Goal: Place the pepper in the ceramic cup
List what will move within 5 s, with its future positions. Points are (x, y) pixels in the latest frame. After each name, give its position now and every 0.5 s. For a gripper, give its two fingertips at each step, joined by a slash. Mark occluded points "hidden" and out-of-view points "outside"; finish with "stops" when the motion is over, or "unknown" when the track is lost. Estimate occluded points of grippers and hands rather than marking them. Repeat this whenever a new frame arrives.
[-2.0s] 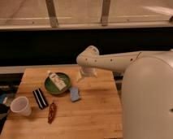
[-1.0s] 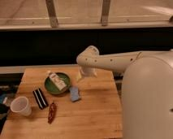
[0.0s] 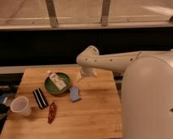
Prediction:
red chili pepper: (52, 112) (52, 112) (52, 112) (52, 112) (52, 112) (52, 112) (52, 112) (52, 112) (52, 112) (53, 112) (54, 106)
robot's right gripper: (78, 81)/(94, 77) (71, 87)/(87, 81) (57, 97)/(74, 88) (58, 98)/(74, 89) (58, 100)/(75, 92) (53, 106)/(70, 97) (50, 107)/(68, 98) (47, 111)/(64, 101) (45, 114)/(60, 106) (51, 111)/(55, 108) (57, 106)/(58, 106)

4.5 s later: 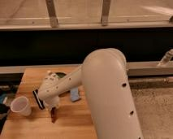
red chili pepper: (53, 112) (54, 106) (56, 99) (57, 92) (49, 90) (41, 88) (34, 92) (26, 94) (16, 95) stops
robot's right gripper: (51, 111)/(55, 108) (57, 106)/(58, 106) (62, 96)/(63, 96) (57, 90)/(58, 89) (45, 84)/(46, 84) (38, 85)/(39, 84) (31, 91)/(32, 90) (23, 91)/(25, 90) (11, 93)/(12, 91) stops

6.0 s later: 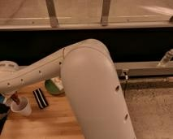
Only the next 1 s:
robot's right gripper: (8, 94)/(9, 92) (4, 98)/(14, 88) outside/(17, 84)

